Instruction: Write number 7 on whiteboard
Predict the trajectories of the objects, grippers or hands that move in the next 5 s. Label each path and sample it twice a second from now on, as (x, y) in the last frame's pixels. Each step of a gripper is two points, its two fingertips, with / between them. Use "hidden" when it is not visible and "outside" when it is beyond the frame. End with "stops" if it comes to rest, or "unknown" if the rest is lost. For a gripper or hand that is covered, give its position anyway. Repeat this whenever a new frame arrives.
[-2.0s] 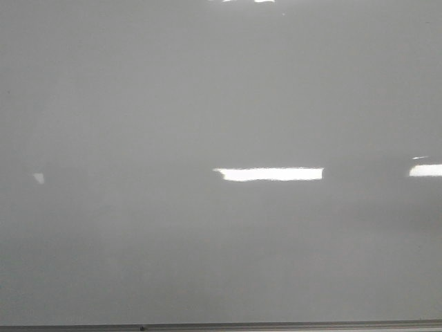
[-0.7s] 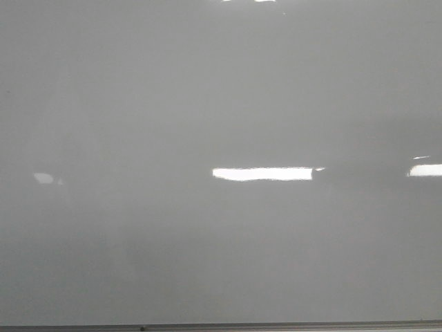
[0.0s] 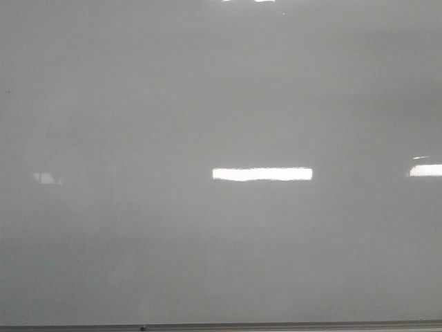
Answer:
whiteboard marker with taped red piece: hidden hidden hidden hidden hidden hidden hidden hidden (12, 7) (60, 20) (136, 41)
left gripper: outside outside outside outside outside outside outside outside (3, 43)/(10, 29) (40, 69)/(52, 52) (98, 109)/(118, 87)

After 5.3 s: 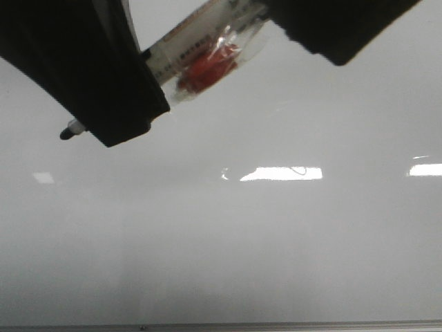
whiteboard marker with taped red piece: (180, 53) (180, 53) (232, 43) (292, 32) (266, 37) (240, 42) (234, 54) (254, 77) (253, 105) (265, 61) (278, 16)
left gripper: (131, 133)/(156, 108) (131, 133)/(156, 108) (131, 133)/(155, 108) outside outside outside outside outside outside outside (156, 42)/(180, 13)
right gripper: (321, 47)/(275, 15) (281, 35)/(250, 15) (327, 23)/(303, 9) (377, 14)/(359, 5) (324, 25)/(312, 15) (271, 36)/(265, 24) (253, 58)/(249, 44) (279, 95)/(273, 78) (283, 131)/(275, 113) (339, 79)/(327, 71) (392, 26)/(376, 28)

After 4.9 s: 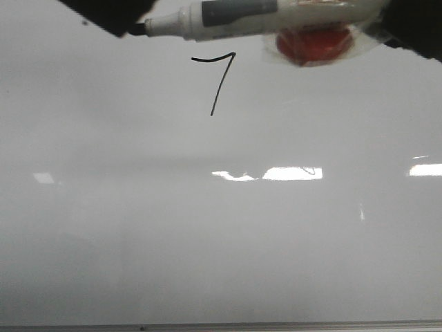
left gripper: (124, 29)/(145, 7) (244, 74)/(277, 30) (204, 54)/(229, 24) (41, 14)/(53, 5) outside outside outside outside outside outside outside

